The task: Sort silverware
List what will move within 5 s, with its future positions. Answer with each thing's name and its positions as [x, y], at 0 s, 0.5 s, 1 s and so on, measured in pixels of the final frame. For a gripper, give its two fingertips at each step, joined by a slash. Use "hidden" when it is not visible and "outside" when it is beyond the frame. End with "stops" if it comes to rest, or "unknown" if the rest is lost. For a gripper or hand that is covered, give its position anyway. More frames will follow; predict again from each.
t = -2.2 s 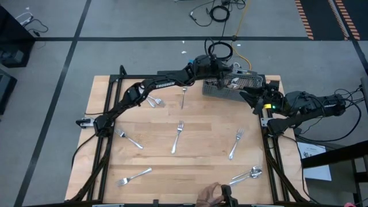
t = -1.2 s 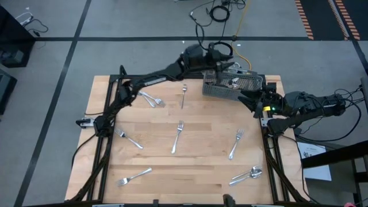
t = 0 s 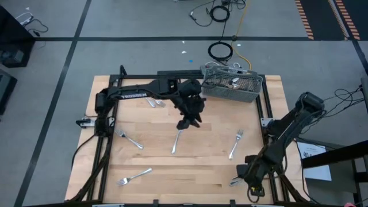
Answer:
large metal spoon: [247, 177] [247, 177] [247, 177] [247, 178] [247, 181] [247, 183] [247, 152] [248, 112] [244, 102] [239, 99] [235, 98]
robot's left gripper: [201, 122]/[199, 126] [210, 118]/[208, 123] [208, 118]/[207, 123] [208, 118]/[206, 123] [208, 118]/[206, 123] [209, 120]/[207, 125] [218, 119]/[215, 122] [222, 114]/[219, 118] [232, 102]/[229, 109] [236, 97]/[234, 105] [235, 98]/[233, 104]
robot's right gripper: [250, 189]/[249, 181] [249, 185]/[250, 177] [247, 184]/[247, 176] [244, 182]/[245, 174] [246, 179]/[246, 178] [248, 186]/[248, 186] [235, 153]/[235, 153] [247, 103]/[247, 103] [250, 92]/[250, 92] [243, 92]/[243, 92] [234, 98]/[234, 98]

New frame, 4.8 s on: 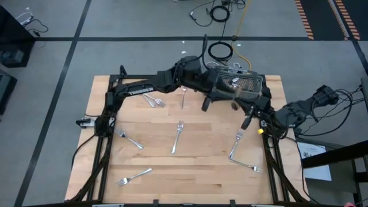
large metal spoon: [236, 98] [235, 98] [234, 97] [231, 98] [229, 98] [228, 97] [228, 95] [226, 82] [223, 68] [231, 62] [235, 78]
robot's left gripper: [235, 93]/[233, 99] [235, 97]/[233, 103] [232, 91]/[230, 96] [233, 89]/[231, 95] [233, 92]/[231, 98] [233, 95]/[231, 101] [232, 96]/[232, 96] [221, 73]/[221, 73] [215, 65]/[215, 65] [238, 65]/[238, 65] [239, 81]/[239, 82]
robot's right gripper: [235, 98]/[235, 98] [232, 99]/[232, 99] [233, 98]/[233, 98] [228, 99]/[228, 99] [227, 100]/[227, 100] [227, 98]/[227, 98] [227, 97]/[227, 97] [231, 91]/[237, 85] [228, 92]/[233, 86] [260, 73]/[258, 73] [241, 91]/[240, 91]

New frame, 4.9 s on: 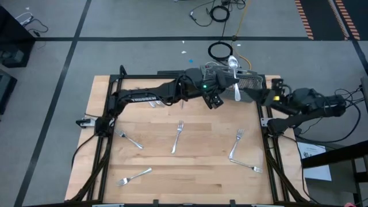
large metal spoon: [235, 76] [236, 82] [236, 84] [237, 81] [245, 75] [243, 75] [238, 75] [233, 76] [230, 75] [229, 75] [228, 77]
robot's left gripper: [239, 80]/[239, 80] [240, 86]/[240, 86] [239, 89]/[239, 89] [241, 90]/[239, 92] [230, 84]/[228, 91] [235, 92]/[232, 95] [231, 85]/[228, 88] [233, 79]/[230, 83] stops
robot's right gripper: [244, 89]/[243, 89] [232, 97]/[231, 97] [232, 99]/[232, 99] [234, 97]/[234, 97] [245, 88]/[245, 88] [231, 92]/[231, 92] [231, 89]/[231, 89] [227, 92]/[227, 92] [226, 92]/[226, 92] [225, 92]/[225, 92] [225, 92]/[227, 89]

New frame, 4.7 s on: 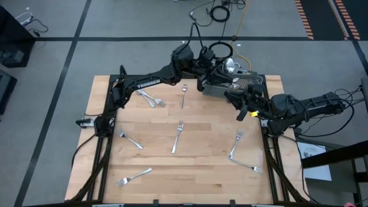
large metal spoon: [228, 75] [227, 78] [226, 80] [225, 82] stops
robot's left gripper: [232, 81]/[232, 81] [231, 78]/[231, 78] [229, 67]/[229, 67] [232, 69]/[232, 70] [231, 72]/[231, 72] [230, 72]/[231, 73] [226, 71]/[228, 77] [226, 57]/[229, 65] [216, 67]/[215, 77] [179, 97]/[179, 105] [148, 95]/[154, 99]
robot's right gripper: [225, 93]/[225, 92] [230, 89]/[233, 84] [244, 85]/[247, 79] [243, 86]/[246, 80] [242, 86]/[246, 80] [243, 86]/[246, 80] [243, 86]/[246, 80] [242, 86]/[245, 81] [235, 90]/[239, 85] [217, 105]/[221, 97] [208, 117]/[211, 110]

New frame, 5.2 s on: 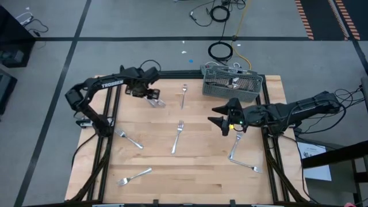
metal spoon: [144, 97] [144, 97] [144, 97] [144, 97] [142, 97] [140, 99] [132, 100] [144, 92] [163, 83] [189, 80] [200, 87]
robot's left gripper: [142, 97]/[149, 98] [139, 98]/[146, 97] [142, 99]/[148, 98] [141, 99]/[147, 98] [142, 100]/[144, 100] [141, 100]/[141, 100] [131, 102]/[131, 102] [134, 99]/[134, 99] [166, 81]/[166, 81] [191, 79]/[192, 79] [203, 86]/[203, 86]
robot's right gripper: [208, 117]/[212, 109] [207, 109]/[212, 102] [207, 105]/[212, 98] [207, 106]/[212, 99] [207, 106]/[213, 99] [208, 108]/[213, 100] [208, 109]/[212, 101] [208, 109]/[212, 101] [207, 108]/[212, 101] [212, 102]/[216, 96] [211, 92]/[215, 86]

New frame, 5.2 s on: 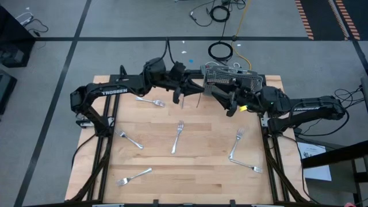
metal spoon: [202, 90] [208, 92] [210, 86] [223, 77] [231, 74] [230, 75] [229, 77] [228, 80] [227, 83] stops
robot's left gripper: [204, 89]/[204, 90] [210, 92]/[210, 93] [211, 90]/[211, 91] [222, 80]/[222, 81] [233, 70]/[233, 71] [231, 69]/[231, 71] [229, 67]/[232, 71] [226, 60]/[228, 65] [190, 98]/[192, 103] [172, 127]/[175, 131] [180, 92]/[183, 95]
robot's right gripper: [212, 92]/[214, 84] [211, 93]/[214, 85] [209, 92]/[213, 84] [236, 86]/[238, 80] [235, 88]/[236, 83] [234, 90]/[235, 85] [233, 91]/[234, 86] [230, 94]/[232, 89] [225, 98]/[227, 92] [212, 114]/[214, 106] [209, 119]/[211, 113]

